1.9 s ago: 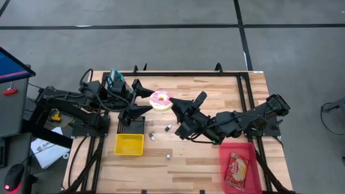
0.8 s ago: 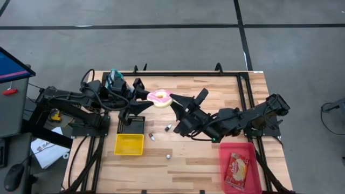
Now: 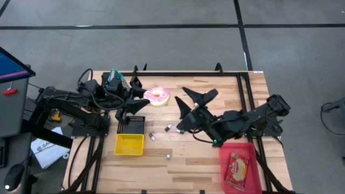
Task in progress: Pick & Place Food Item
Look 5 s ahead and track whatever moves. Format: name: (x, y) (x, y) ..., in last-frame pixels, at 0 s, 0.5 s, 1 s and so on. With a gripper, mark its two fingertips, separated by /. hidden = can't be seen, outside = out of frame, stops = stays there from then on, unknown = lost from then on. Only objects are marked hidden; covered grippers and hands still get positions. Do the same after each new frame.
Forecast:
pink frosted donut: (157, 97) (144, 109) (132, 117) (123, 121) (120, 123) (121, 123) (122, 124) (123, 124) (123, 126) stops
robot's left gripper: (153, 92)/(151, 99) (141, 101)/(141, 107) (129, 113)/(130, 119) (120, 119)/(122, 124) (117, 118)/(119, 125) (120, 121)/(122, 128) (121, 117)/(124, 123) (123, 121)/(125, 127) (121, 122)/(125, 130) (121, 121)/(125, 128) (120, 124)/(124, 131)
robot's right gripper: (176, 96)/(183, 88) (185, 103)/(193, 95) (187, 102)/(195, 94) (188, 104)/(196, 96) stops

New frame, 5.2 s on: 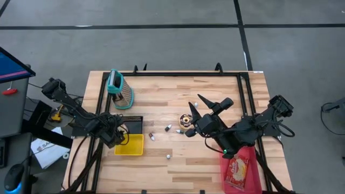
pink frosted donut: (123, 128) (123, 128) (126, 127) (128, 126) stops
robot's left gripper: (119, 124)/(124, 132) (120, 124)/(124, 132) (120, 123)/(126, 131) (121, 122)/(127, 130) (127, 125)/(134, 130) (154, 117)/(155, 126) (181, 116)/(178, 127) (186, 121)/(182, 130) stops
robot's right gripper: (190, 102)/(198, 95) (190, 102)/(198, 95) (189, 103)/(197, 96) (189, 103)/(197, 96) (189, 99)/(197, 93) (200, 90)/(209, 83) (207, 89)/(215, 82) (207, 89)/(216, 82) (209, 87)/(218, 80) stops

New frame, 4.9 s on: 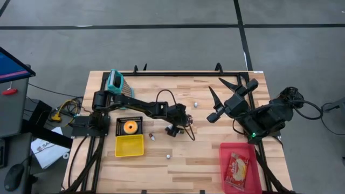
chocolate donut with yellow spots: (186, 120) (184, 119) (168, 110) (153, 116) (139, 121) (133, 124) stops
robot's left gripper: (187, 121)/(184, 129) (186, 122)/(185, 125) (171, 116)/(171, 119) (143, 124)/(145, 127) (135, 124)/(138, 127) (135, 125)/(139, 129) (141, 125)/(145, 130) (171, 116)/(172, 124) (186, 123)/(184, 131) stops

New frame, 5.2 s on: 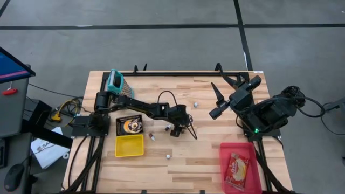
chocolate donut with white stripes: (186, 122) (186, 122) (176, 116) (142, 115) (136, 117) (132, 120) (130, 121) (127, 120) (127, 121) hidden hidden
robot's left gripper: (188, 122)/(186, 129) (187, 123)/(185, 129) (179, 121)/(179, 122) (145, 120)/(147, 125) (127, 127)/(130, 129) (127, 124)/(132, 126) (127, 122)/(132, 124) (123, 120)/(128, 122) (122, 119)/(128, 121) (130, 121)/(134, 124) (152, 122)/(151, 131)

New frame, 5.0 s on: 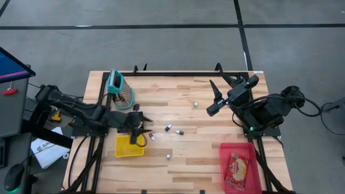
robot's left gripper: (153, 121)/(153, 130) (158, 127)/(153, 135) (158, 136)/(153, 141) (155, 134)/(150, 139) (156, 135)/(152, 141) (156, 135)/(152, 140) (155, 137)/(152, 141) (156, 136)/(155, 137) (150, 134)/(150, 136) (134, 143)/(135, 145) (134, 143)/(134, 147)

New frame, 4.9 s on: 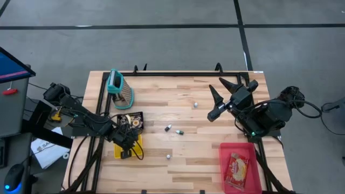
small white-capped bottle: (168, 157) (168, 157) (168, 157) (168, 157) hidden hidden hidden hidden (178, 156) (178, 156) hidden
robot's left gripper: (134, 144)/(134, 146) (137, 142)/(137, 148) (157, 137)/(156, 145) (171, 150)/(171, 159) (170, 152)/(170, 160) (169, 152)/(169, 160) (168, 154)/(168, 160) (168, 156)/(168, 158) (172, 156)/(172, 158) (178, 150)/(177, 158) (179, 154)/(179, 160)
robot's right gripper: (210, 85)/(219, 79) (210, 84)/(218, 78) (210, 86)/(218, 80) (213, 99)/(220, 92) (216, 107)/(223, 99) stops

